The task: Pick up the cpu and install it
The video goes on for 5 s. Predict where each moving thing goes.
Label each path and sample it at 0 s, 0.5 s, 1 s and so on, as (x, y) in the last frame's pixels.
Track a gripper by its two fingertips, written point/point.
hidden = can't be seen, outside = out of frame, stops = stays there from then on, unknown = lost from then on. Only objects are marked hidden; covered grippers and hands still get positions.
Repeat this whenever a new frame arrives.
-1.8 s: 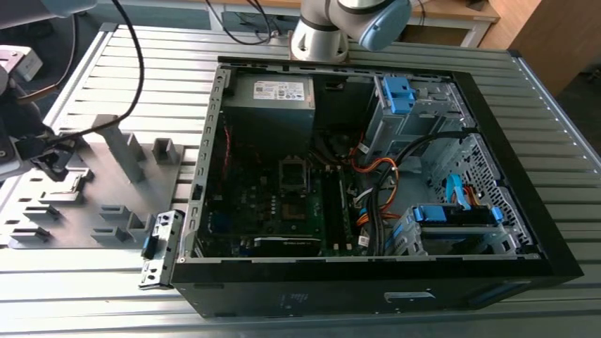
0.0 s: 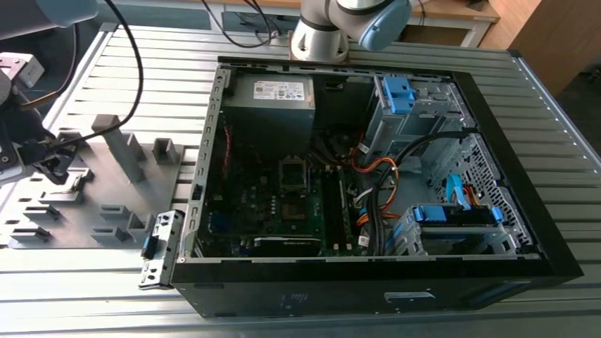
gripper: (64, 181)/(64, 181) (65, 181)/(64, 181) (65, 181)/(64, 181) (69, 182)/(60, 181) (76, 181)/(52, 180) (80, 181)/(48, 180) (82, 184)/(50, 182) stops

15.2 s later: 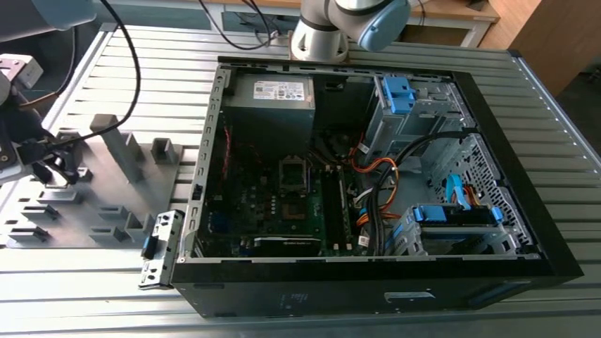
silver square CPU: (56, 179) (53, 176) (51, 175) (51, 174) (51, 174) (48, 170) (42, 164) (34, 155) (26, 145) (18, 137) (17, 135)
gripper: (74, 180)/(50, 178) (70, 175)/(45, 174) (70, 174)/(45, 173) (70, 174)/(45, 173) (70, 174)/(45, 173) (67, 171)/(41, 170) (61, 164)/(35, 162) (53, 154)/(26, 153) (44, 145)/(16, 143) (37, 136)/(8, 135) (37, 136)/(7, 134)

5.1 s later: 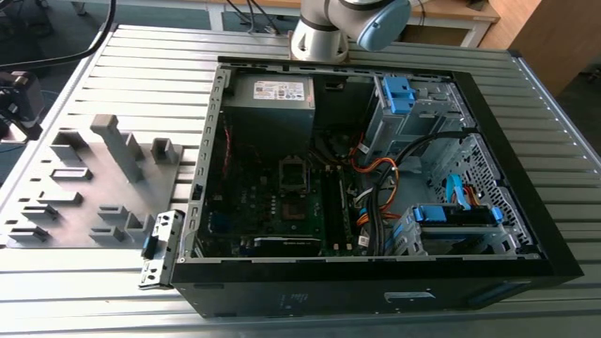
silver square CPU: (17, 134) (17, 134) (17, 134) (16, 133) (16, 133) (15, 132) (15, 131) (11, 128) (5, 121) (2, 116) (0, 113)
gripper: (37, 136)/(7, 134) (37, 135)/(7, 134) (36, 135)/(6, 133) (34, 133)/(5, 131) (35, 133)/(5, 132) (35, 134)/(5, 132) (34, 133)/(4, 131) (30, 128)/outside (23, 120)/outside (17, 113)/outside (17, 112)/outside

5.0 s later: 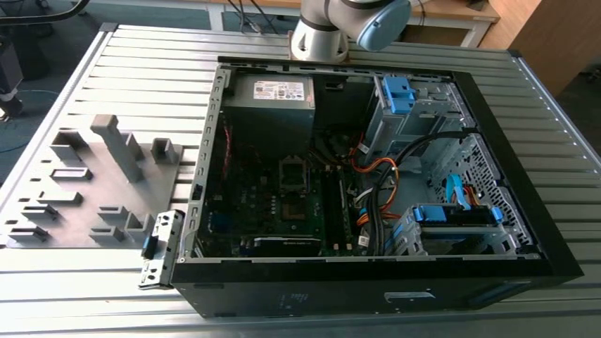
silver square CPU: (0, 113) hidden hidden hidden hidden (1, 110) (7, 109) (14, 109) (24, 109) (34, 109) (42, 110)
gripper: (17, 112)/outside (15, 111)/outside (15, 110)/outside (15, 110)/outside (17, 110)/outside (22, 110)/outside (30, 110)/outside (38, 110)/(6, 108) (47, 111)/(15, 109) (57, 111)/(25, 109) (66, 111)/(35, 109)

